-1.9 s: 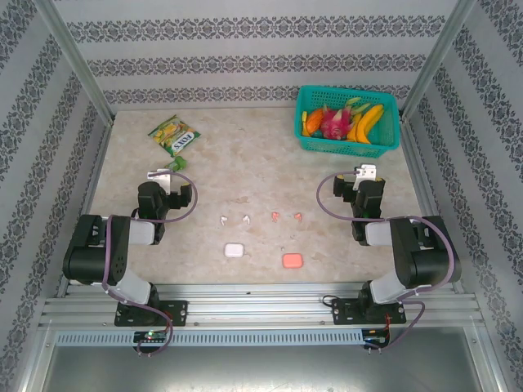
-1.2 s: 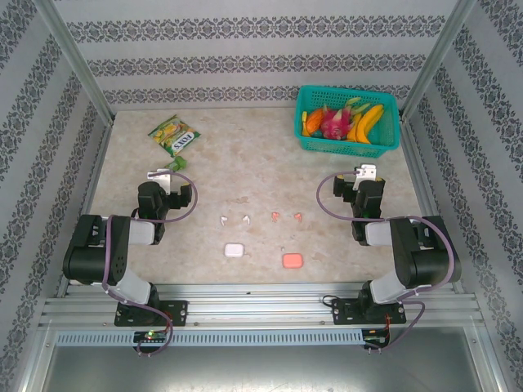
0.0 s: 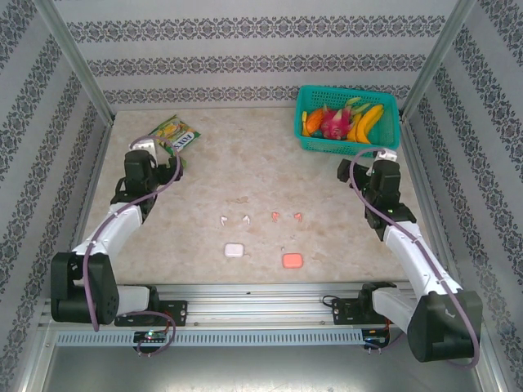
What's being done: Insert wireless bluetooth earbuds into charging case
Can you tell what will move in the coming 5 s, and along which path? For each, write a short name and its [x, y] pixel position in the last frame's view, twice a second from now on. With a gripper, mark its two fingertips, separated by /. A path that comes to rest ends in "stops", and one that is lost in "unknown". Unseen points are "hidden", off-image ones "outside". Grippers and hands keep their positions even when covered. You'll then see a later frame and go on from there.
orange charging case: [293, 261] [293, 261] [293, 261] [293, 261] [293, 261] [293, 261] hidden hidden hidden hidden [284, 169]
robot's left gripper: [147, 163]/[176, 159] [173, 181]/[198, 171] [204, 195]/[229, 188] [205, 195]/[230, 188] [207, 193]/[232, 186] [209, 192]/[234, 185] [210, 192]/[235, 186] [210, 192]/[235, 186] [211, 189]/[236, 182] [226, 175]/[248, 168] [244, 175]/[259, 167]
robot's right gripper: [347, 161]/[375, 170] [299, 216]/[322, 218] [279, 255]/[304, 253] [280, 258]/[304, 257] [281, 256]/[305, 256] [281, 258]/[304, 259] [281, 259]/[303, 260] [282, 259]/[301, 260] [288, 234]/[306, 238] [285, 169]/[299, 177] [281, 159]/[290, 171]

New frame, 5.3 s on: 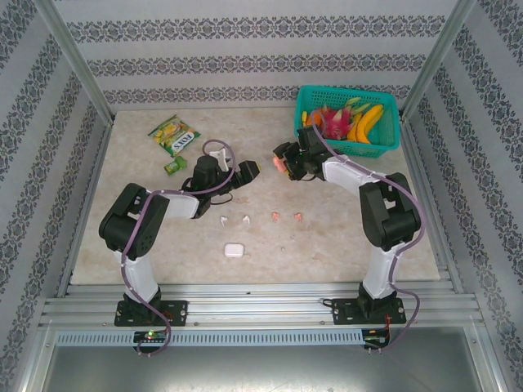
orange charging case: [279, 164] [275, 164] [271, 164] [268, 163] [267, 163] [267, 163] [266, 163] [262, 160] stops
robot's left gripper: [248, 173]/[261, 167] [261, 173]/[272, 170] [263, 170]/[273, 167] [264, 168]/[273, 166] [266, 166]/[273, 164] [267, 166]/[273, 164] [269, 166]/[272, 165] [259, 162]/[261, 161] [260, 156]/[262, 155] [260, 161]/[262, 160] [262, 161]/[263, 160]
robot's right gripper: [276, 154]/[284, 167] [268, 150]/[274, 165] [264, 152]/[271, 166] [265, 155]/[271, 169] [263, 154]/[269, 168] [264, 155]/[269, 169] [264, 154]/[270, 169] [297, 137]/[307, 157] [280, 167]/[292, 173] [270, 162]/[281, 166] [265, 157]/[275, 161]

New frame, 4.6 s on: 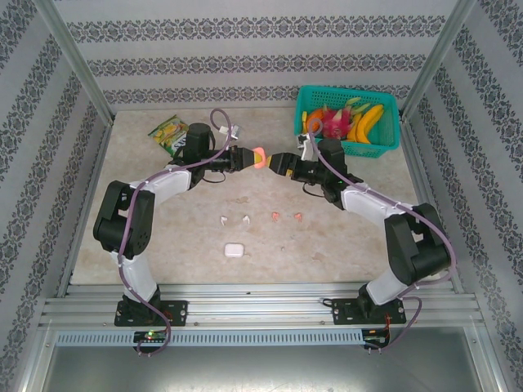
orange charging case: [259, 158] [260, 158] [261, 157] [263, 156] [265, 154] [266, 154] [268, 154] [268, 154] [270, 152] [272, 154] [274, 155]
robot's left gripper: [260, 160]/[262, 159] [262, 161]/[264, 160] [262, 161]/[264, 160] [264, 158]/[265, 158] [265, 157]/[267, 157] [267, 157]/[269, 156] [270, 157]/[272, 157] [270, 157]/[272, 157] [270, 158]/[273, 156] [262, 157]/[272, 155] [242, 144]/[262, 150]
robot's right gripper: [268, 160]/[278, 164] [264, 158]/[274, 162] [271, 157]/[280, 162] [279, 159]/[287, 165] [280, 156]/[285, 160] [273, 157]/[277, 160] [273, 157]/[275, 159] [273, 157]/[274, 157] [274, 157]/[274, 157] [280, 155]/[280, 156] [284, 155]/[285, 155]

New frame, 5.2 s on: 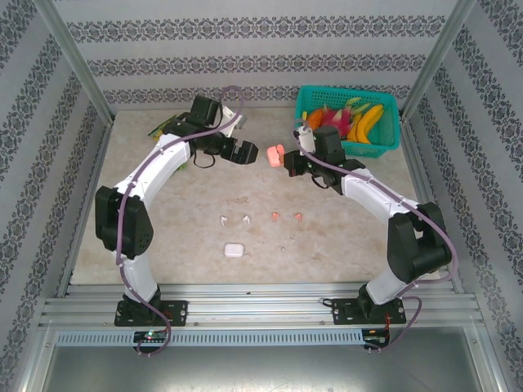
orange charging case: [275, 156] [279, 155] [274, 154] [272, 157] [270, 159] [268, 162] [268, 162] [268, 162] [268, 162] [269, 163] [260, 158]
robot's left gripper: [236, 148]/[257, 155] [249, 157]/[262, 164] [256, 160]/[264, 165] [258, 161]/[264, 164] [261, 168]/[265, 170] [262, 170]/[266, 172] [262, 170]/[266, 172] [264, 169]/[267, 171] [265, 169]/[267, 171] [265, 171]/[267, 172] [259, 168]/[262, 169]
robot's right gripper: [284, 157]/[285, 157] [290, 152]/[291, 152] [283, 152]/[284, 152] [274, 157]/[275, 156] [272, 157]/[273, 157] [272, 159]/[273, 158] [273, 158]/[273, 158] [273, 159]/[273, 158] [273, 159]/[274, 158] [283, 146]/[301, 133] [316, 139]/[342, 140]

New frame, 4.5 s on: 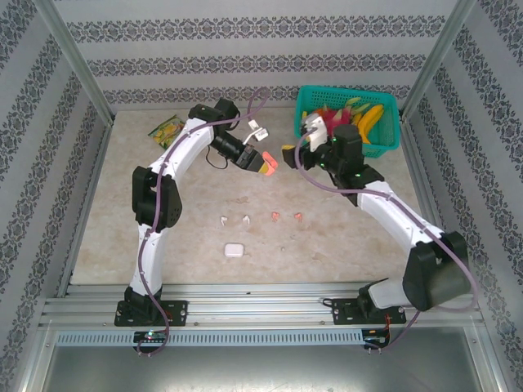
orange charging case: [269, 163] [260, 158] [251, 152] [252, 152] [252, 156] [245, 156] [238, 149] [234, 146] stops
robot's left gripper: [265, 171]/[267, 172] [260, 168]/[262, 169] [250, 158]/[254, 159] [252, 154]/[256, 156] [254, 162]/[259, 165] [249, 159]/[253, 163] [245, 153]/[250, 158] [236, 147]/[241, 151] stops
robot's right gripper: [283, 146]/[300, 134] [315, 139]/[341, 140] [336, 142]/[358, 151] [334, 148]/[353, 158] [300, 182]/[313, 187] [289, 198]/[303, 203] [273, 198]/[288, 202] [268, 210]/[283, 212] [269, 213]/[282, 215] stops

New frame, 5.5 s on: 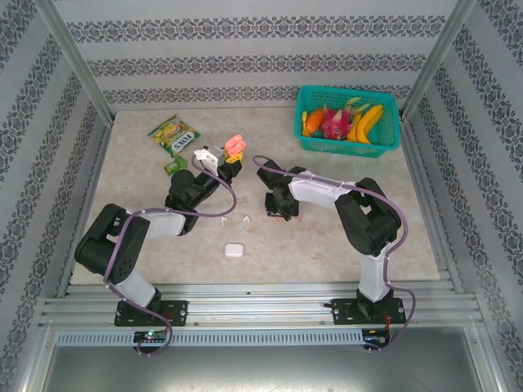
orange charging case: [235, 146] [237, 147] [240, 146] [247, 142] [254, 136] [261, 130] [264, 130] stops
robot's left gripper: [238, 149]/[243, 153] [239, 150]/[243, 153] [244, 149]/[249, 153] [251, 143]/[255, 148] [257, 139]/[261, 143] [268, 135]/[272, 139] stops
robot's right gripper: [274, 213]/[280, 214] [271, 209]/[277, 210] [277, 185]/[283, 187] [288, 151]/[295, 153] [281, 124]/[287, 124] [273, 121]/[278, 122] [270, 123]/[275, 123] [268, 126]/[273, 127] stops

